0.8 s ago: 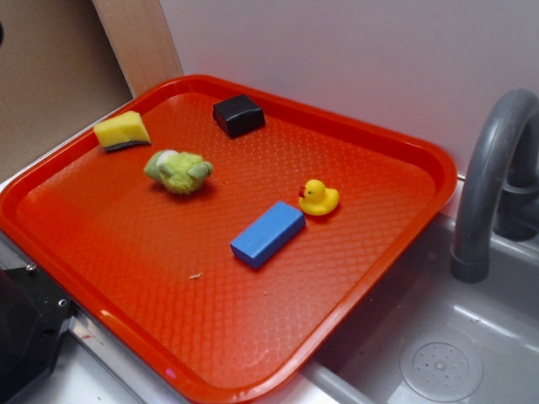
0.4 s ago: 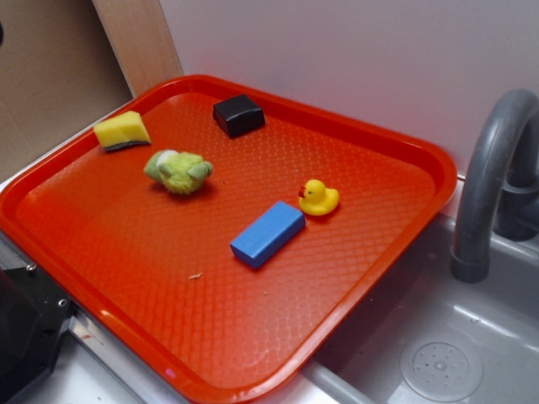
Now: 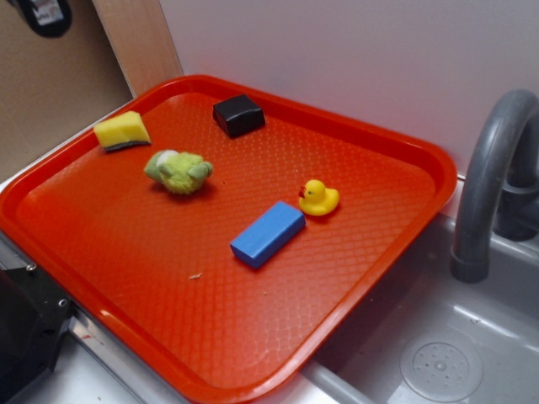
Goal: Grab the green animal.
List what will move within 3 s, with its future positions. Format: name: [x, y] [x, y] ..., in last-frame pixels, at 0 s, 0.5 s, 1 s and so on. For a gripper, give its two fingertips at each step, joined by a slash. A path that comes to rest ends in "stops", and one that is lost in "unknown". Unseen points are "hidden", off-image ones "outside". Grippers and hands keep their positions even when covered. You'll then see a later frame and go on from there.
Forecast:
green plush animal: [179, 172] [179, 172] [179, 172] [179, 172] [182, 176] [187, 182] [190, 185]
robot gripper: outside outside outside [109, 173]/[160, 141] [123, 183]/[171, 151] [140, 196]/[185, 163] [150, 204]/[193, 171]

